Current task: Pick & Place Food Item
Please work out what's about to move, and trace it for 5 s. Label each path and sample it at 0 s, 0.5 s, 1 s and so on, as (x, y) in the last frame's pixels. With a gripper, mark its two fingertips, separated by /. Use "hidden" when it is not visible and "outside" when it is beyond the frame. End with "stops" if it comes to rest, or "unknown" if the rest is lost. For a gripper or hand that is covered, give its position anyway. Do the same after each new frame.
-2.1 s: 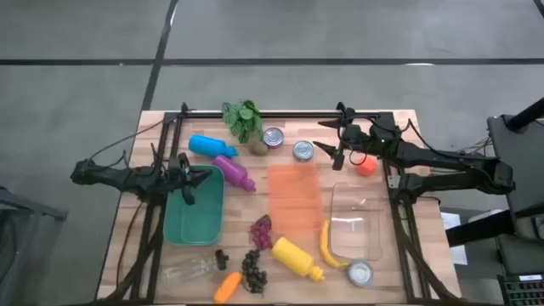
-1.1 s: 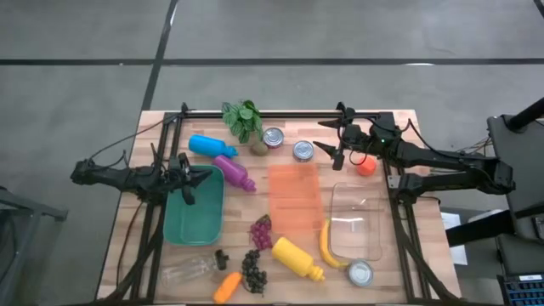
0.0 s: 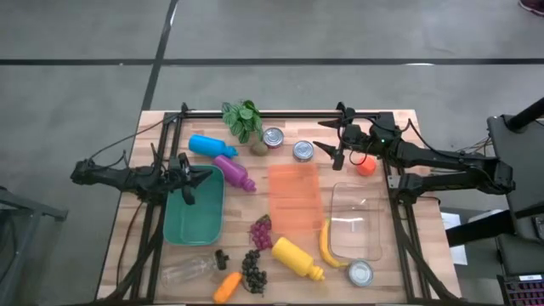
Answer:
robot's left gripper: (212, 171)/(212, 171) (212, 171)/(212, 171) (212, 171)/(212, 171) (212, 171)/(212, 171) (212, 171)/(212, 171) (207, 163)/(207, 163) (223, 171)/(224, 176) (230, 205)/(232, 221) (226, 240)/(228, 256) (232, 246)/(234, 262) (232, 248)/(235, 264)

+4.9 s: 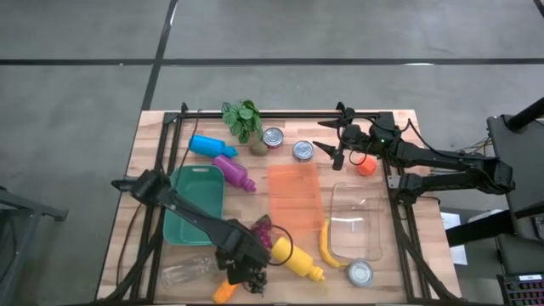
clear bottle with black cap: (195, 268) (195, 268) (195, 268) (195, 268) (195, 268) (195, 268) (195, 268) (193, 270) (190, 273) (193, 258) (194, 240)
robot's left gripper: (232, 248)/(235, 263) (233, 251)/(233, 267) (228, 245)/(231, 260) (230, 248)/(233, 263) (227, 249)/(230, 263) (228, 253)/(229, 260) (228, 256)/(229, 260) (229, 257)/(229, 261) (226, 256)/(227, 260) (226, 245)/(227, 249) (217, 203)/(217, 207)

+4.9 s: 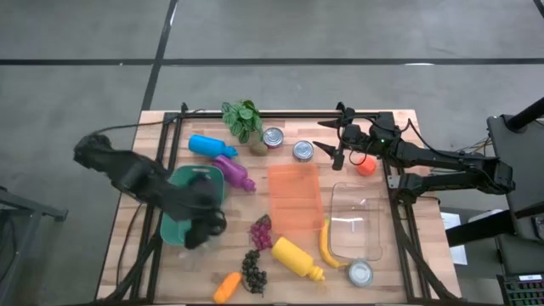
clear bottle with black cap: (195, 247) (192, 215) (190, 184) (187, 180) (193, 179) (202, 182) (204, 184) stops
robot's left gripper: (224, 213)/(224, 218) (198, 169)/(199, 174) (190, 149)/(193, 153) (183, 153)/(185, 156) (187, 152)/(190, 155) (194, 160)/(197, 163) (195, 162)/(198, 165) (197, 164)/(200, 167) (196, 163)/(202, 170) (194, 162)/(202, 172) (191, 156)/(199, 168)

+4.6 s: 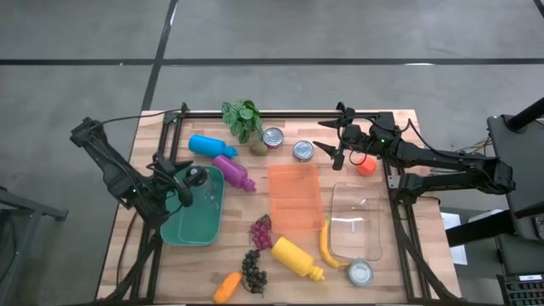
robot's left gripper: (194, 161)/(202, 171) (190, 154)/(197, 167) (190, 151)/(194, 167) (203, 140)/(205, 155) (226, 126)/(228, 140) (233, 132)/(233, 144) (242, 141)/(241, 151) (245, 145)/(244, 155) (243, 147)/(242, 157) stops

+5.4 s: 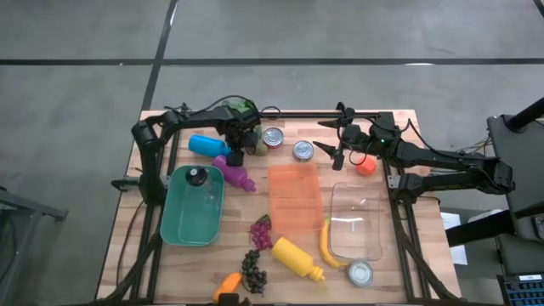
blue bottle: (211, 146) (211, 146) (210, 146) (208, 148) (206, 153) (206, 152) (206, 151) (204, 148) (201, 140) (194, 133) (186, 128)
robot's left gripper: (240, 147)/(239, 157) (238, 149)/(237, 159) (238, 149)/(237, 159) (237, 151)/(237, 156) (237, 151)/(236, 156) (236, 152)/(236, 154) (237, 153)/(237, 154) (238, 148)/(238, 149) (236, 136)/(236, 138) (227, 120)/(227, 122) (207, 105)/(208, 107)

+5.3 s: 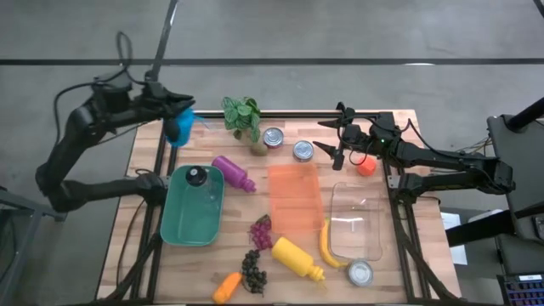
blue bottle: (181, 126) (166, 144) (150, 162) (156, 175) (162, 183) (168, 188) (173, 189) (172, 185) (164, 178) (163, 165) (172, 158)
robot's left gripper: (193, 98)/(194, 100) (171, 105)/(171, 108) (151, 134)/(151, 137) (156, 151)/(155, 154) (163, 158)/(162, 160) (168, 167)/(166, 170) (170, 169)/(168, 171) (178, 169)/(177, 172) (159, 154)/(158, 156) (163, 136)/(164, 138) (175, 131)/(176, 133)

